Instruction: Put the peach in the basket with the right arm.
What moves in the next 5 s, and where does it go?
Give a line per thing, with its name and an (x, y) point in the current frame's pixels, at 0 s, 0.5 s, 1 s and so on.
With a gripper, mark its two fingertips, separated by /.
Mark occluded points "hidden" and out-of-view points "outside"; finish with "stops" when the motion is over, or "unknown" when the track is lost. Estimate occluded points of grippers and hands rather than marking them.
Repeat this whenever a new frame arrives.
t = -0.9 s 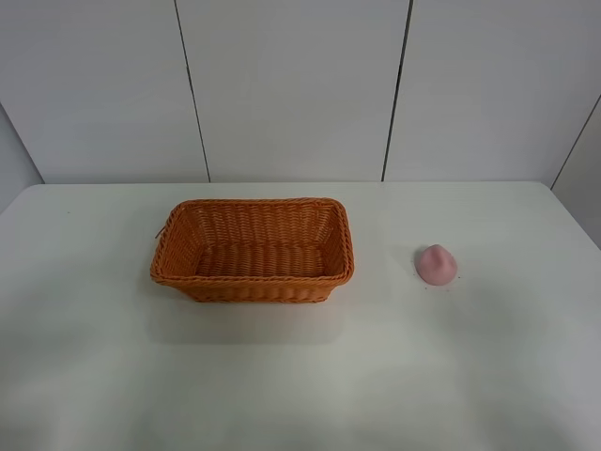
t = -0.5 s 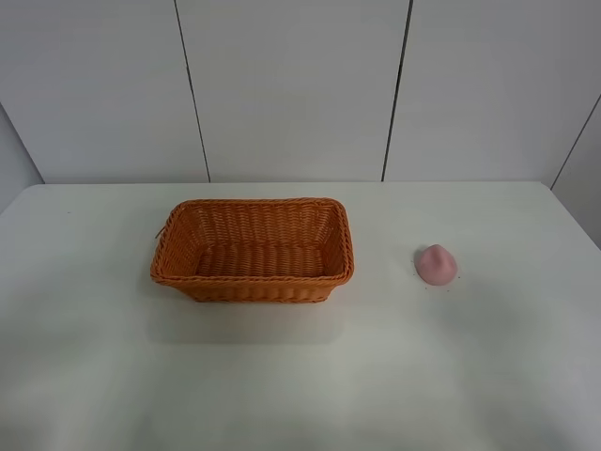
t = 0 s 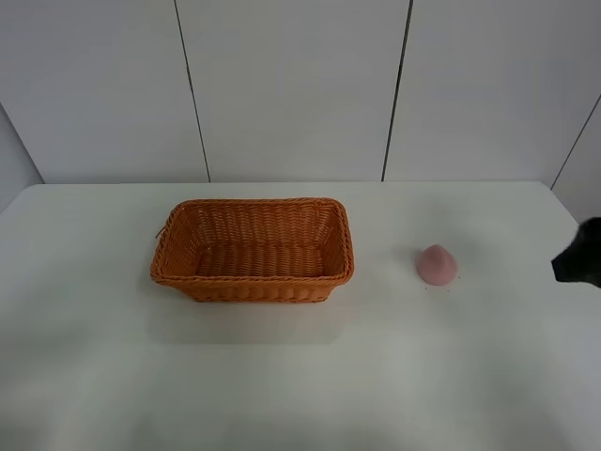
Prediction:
pink peach: (437, 265) (437, 265) (437, 265) (437, 265) (437, 265) (447, 232) (455, 165) (394, 143) (278, 196) (263, 252) (260, 255)
black gripper: (558, 279)/(599, 279) (460, 228)/(525, 227) (418, 244)/(474, 241) (416, 258)/(470, 255) (421, 268)/(464, 264) (442, 235)/(463, 227) (452, 168)/(468, 158) (392, 145)/(406, 136) (275, 198)/(288, 188) (249, 253)/(274, 239) (240, 198)/(285, 180)

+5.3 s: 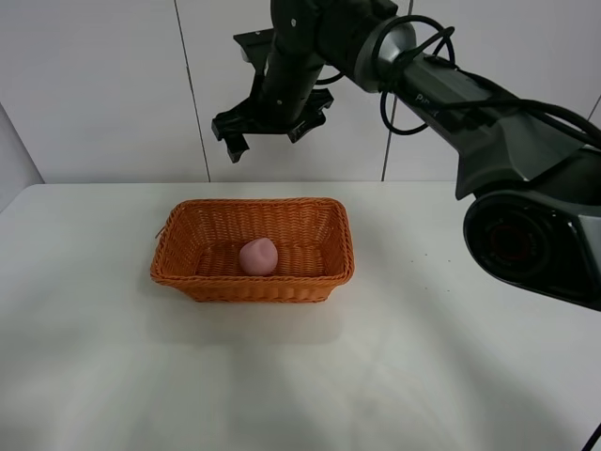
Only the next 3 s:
black gripper: (234, 163)/(293, 142) (369, 142)/(423, 134) (425, 135)/(483, 132) (482, 164)/(555, 163) (549, 295)/(597, 294) outside outside

